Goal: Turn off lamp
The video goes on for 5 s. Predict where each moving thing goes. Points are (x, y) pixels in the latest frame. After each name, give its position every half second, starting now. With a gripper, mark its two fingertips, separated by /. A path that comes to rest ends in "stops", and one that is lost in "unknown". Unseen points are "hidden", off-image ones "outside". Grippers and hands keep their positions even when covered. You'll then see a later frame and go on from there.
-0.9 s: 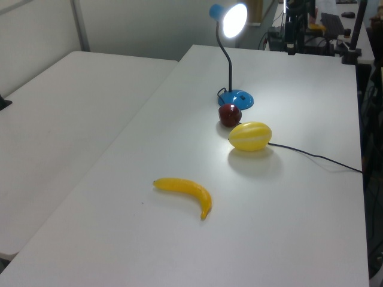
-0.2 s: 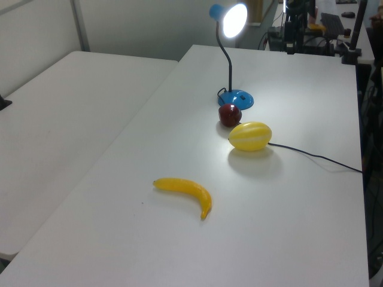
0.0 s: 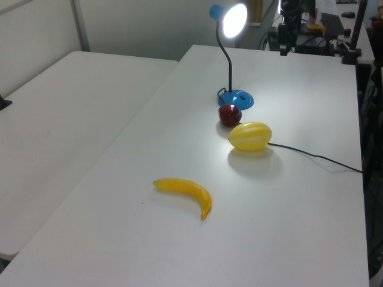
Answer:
gripper: (292, 47)/(284, 55) (263, 56)/(263, 56) (254, 63)/(254, 63) (250, 76)/(250, 76) (247, 88)/(247, 88) (244, 95)/(244, 95) (247, 97)/(247, 97) (248, 98)/(248, 98) (248, 98)/(248, 98) (244, 93)/(244, 93) (242, 101)/(242, 101)

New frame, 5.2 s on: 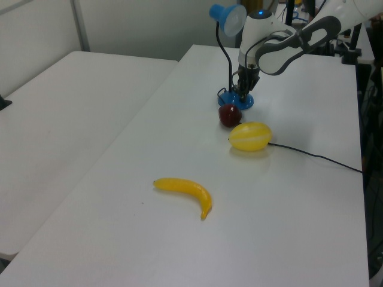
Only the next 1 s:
gripper: (243, 101)/(242, 101) (245, 101)/(245, 101) (264, 71)/(260, 75)

